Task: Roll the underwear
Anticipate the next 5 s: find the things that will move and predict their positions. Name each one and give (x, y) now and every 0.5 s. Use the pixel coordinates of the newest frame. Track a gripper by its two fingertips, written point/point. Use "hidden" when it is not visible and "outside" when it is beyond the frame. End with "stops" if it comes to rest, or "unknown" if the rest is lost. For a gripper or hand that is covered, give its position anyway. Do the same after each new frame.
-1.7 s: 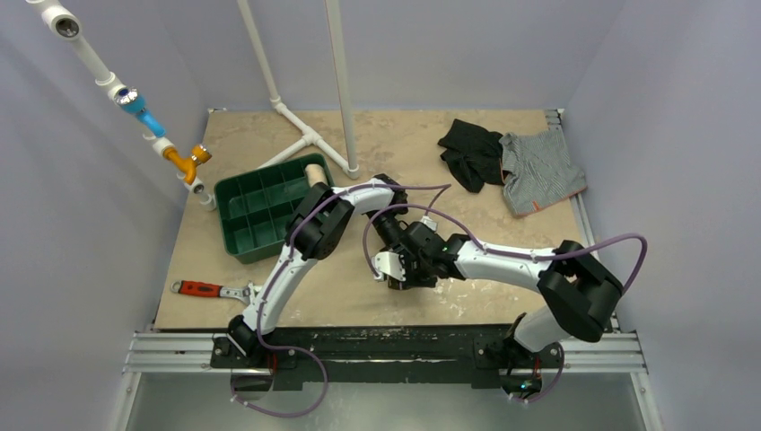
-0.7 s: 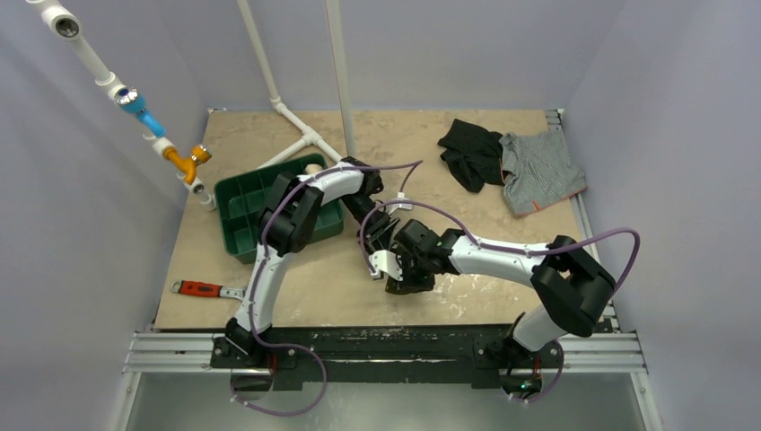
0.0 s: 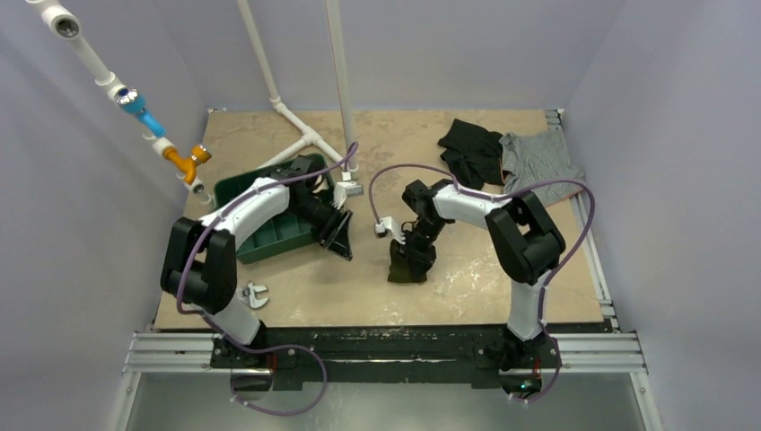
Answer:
robot's left gripper: (346, 253)/(352, 258) (363, 257)/(366, 272) (396, 273)/(395, 290) (398, 273)/(397, 290) (399, 279)/(399, 289) (399, 284)/(399, 288) (400, 286)/(400, 289) (400, 280)/(401, 284) stops
robot's right gripper: (414, 280)/(414, 278) (411, 285)/(411, 284) (411, 286)/(411, 286) (411, 287)/(411, 286) (414, 288)/(414, 287) (414, 289)/(415, 286) (416, 282)/(417, 276) (436, 269)/(438, 261) (453, 262)/(456, 251) (457, 245)/(463, 231) (428, 268)/(430, 249)

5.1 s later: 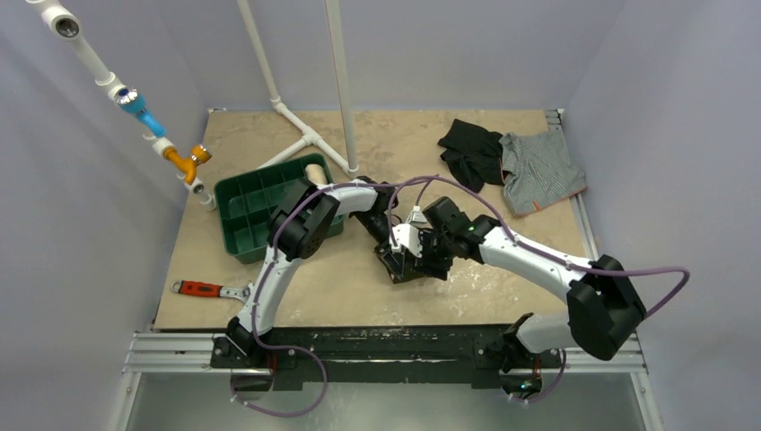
dark olive underwear: (410, 263) (408, 267) (407, 267) (405, 270) (404, 273) (404, 273) (403, 273) (405, 277) (414, 283) (422, 283) (423, 281)
robot's left gripper: (402, 280)/(402, 280) (401, 281)/(402, 281) (398, 279)/(401, 279) (388, 269)/(395, 269) (367, 261)/(376, 263) (347, 268)/(356, 272) (340, 273)/(348, 279) (338, 274)/(347, 280) (344, 277)/(353, 285) (359, 274)/(367, 284) (375, 262)/(378, 279)
robot's right gripper: (424, 274)/(426, 255) (414, 279)/(413, 269) (412, 276)/(412, 274) (410, 283)/(410, 281) (412, 286)/(412, 284) (412, 283)/(412, 282) (411, 281)/(411, 280) (411, 284)/(411, 283) (423, 294)/(423, 293) (431, 293)/(432, 292) (430, 291)/(431, 290)

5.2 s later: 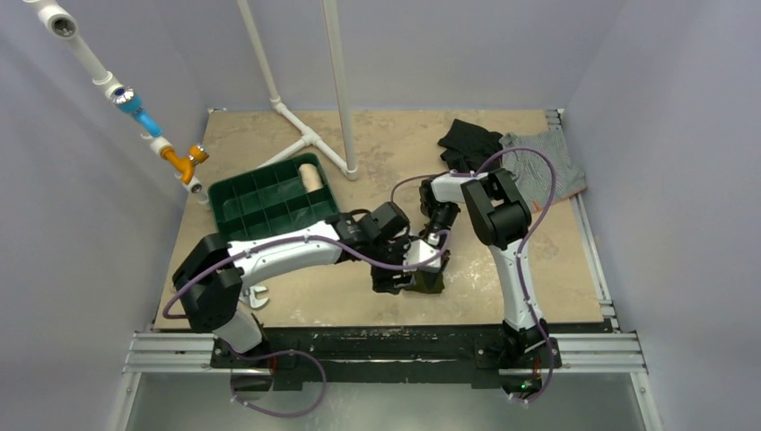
robot's left gripper: (399, 272)/(398, 292) (415, 273)/(414, 294) (416, 274)/(416, 288) (416, 277)/(416, 284) (417, 276)/(417, 283) (417, 271)/(418, 277) (414, 275)/(415, 277) (412, 277)/(413, 279) (412, 279)/(414, 280) stops
robot's right gripper: (429, 287)/(430, 287) (428, 285)/(429, 285) (428, 285)/(429, 285) (429, 282)/(431, 281) (443, 255)/(445, 255) (476, 228)/(480, 224) (465, 252)/(471, 238) (445, 269)/(449, 251) (429, 287)/(429, 267) stops

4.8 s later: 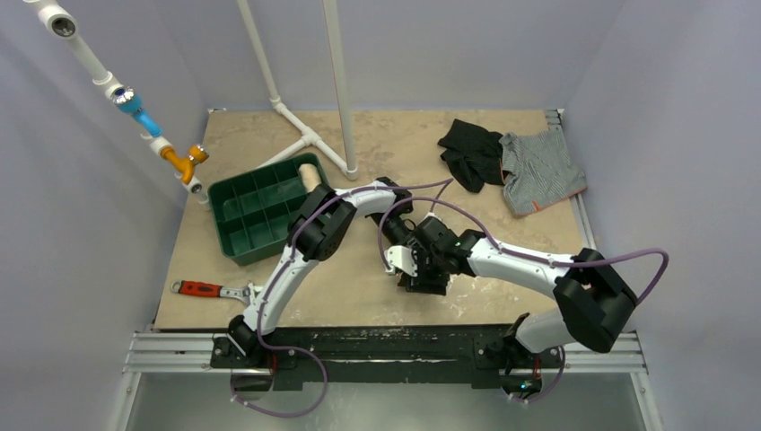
dark olive underwear: (420, 280) (420, 280) (420, 280) (420, 281) (421, 288) (430, 273) (432, 257) (433, 252) (439, 246) (454, 235) (477, 224)
green divided tray: (272, 208) (272, 208) (272, 208) (272, 208) (272, 208) (272, 208) (272, 208) (272, 208) (282, 215) (312, 226) (364, 228)
beige rolled cloth: (310, 177) (310, 177) (310, 177) (310, 177) (310, 177) (310, 177) hidden hidden hidden (345, 192) (394, 194)
robot's left gripper: (413, 283)/(416, 283) (414, 285)/(416, 283) (414, 284)/(416, 282) (412, 284)/(414, 282) (404, 269)/(409, 267) (387, 256)/(391, 259) (330, 219)/(340, 232) (303, 222)/(313, 233) (317, 239)/(317, 239) (352, 260)/(352, 260) (406, 260)/(406, 261)
robot's right gripper: (426, 291)/(425, 272) (426, 291)/(425, 273) (424, 286)/(424, 280) (424, 289)/(423, 283) (428, 297)/(428, 291) (436, 283)/(437, 277) (438, 266)/(439, 261) (438, 263)/(439, 258) (444, 256)/(446, 251) (457, 246)/(461, 241) (480, 236)/(485, 232)

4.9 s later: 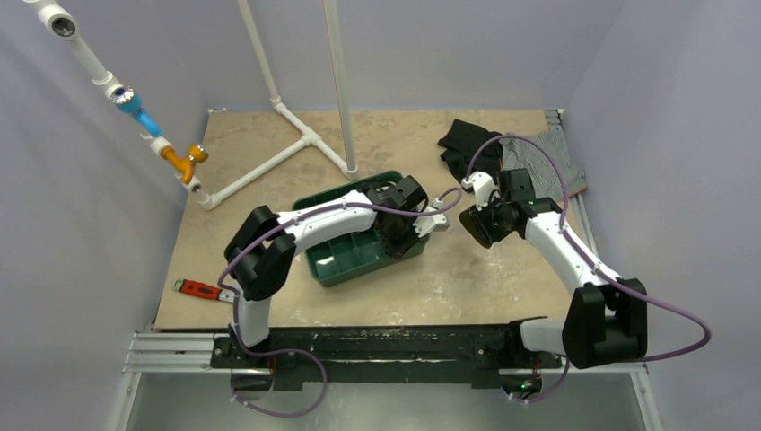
dark olive underwear: (477, 226) (480, 212) (470, 200) (450, 209) (442, 215) stops
green divided tray: (360, 227) (391, 233) (391, 233) (391, 233) (387, 235) (387, 235) (393, 231) stops
beige rolled cloth: (394, 194) hidden (421, 201) (421, 202) (417, 203) (413, 200) (410, 191) stops
robot's left gripper: (400, 262)/(400, 262) (426, 263)/(432, 272) (405, 241)/(414, 259) (360, 231)/(372, 246) (361, 242)/(368, 249) (368, 253)/(373, 256) (381, 250)/(387, 252) stops
robot's right gripper: (479, 236)/(483, 233) (483, 221)/(488, 218) (474, 209)/(479, 206) (454, 219)/(458, 215) (448, 225)/(452, 220) (440, 221)/(444, 216) (448, 217)/(452, 212) (445, 216)/(449, 212) (446, 224)/(449, 220) stops

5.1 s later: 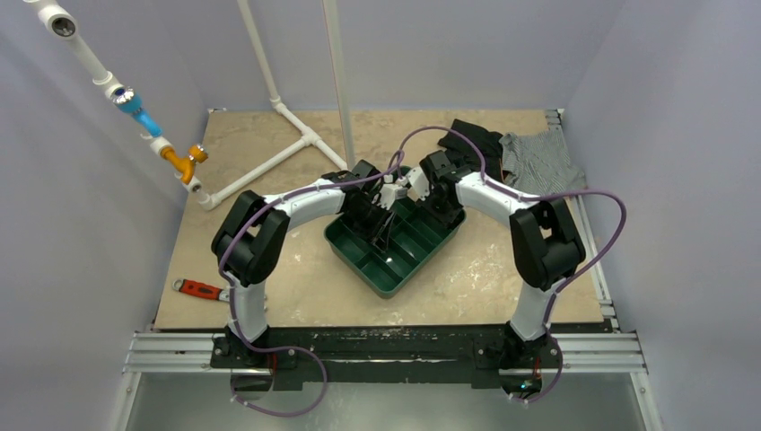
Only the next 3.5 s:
robot's left gripper: (382, 250)/(386, 252) (382, 250)/(386, 252) (382, 250)/(386, 251) (379, 247)/(384, 250) (373, 228)/(383, 236) (329, 199)/(352, 222) (256, 183)/(294, 199) (252, 204)/(289, 215)
robot's right gripper: (441, 226)/(446, 220) (436, 223)/(447, 210) (437, 218)/(449, 204) (460, 192)/(478, 178) (472, 192)/(499, 177) (478, 190)/(514, 176) (489, 187)/(527, 179) (499, 186)/(539, 179)

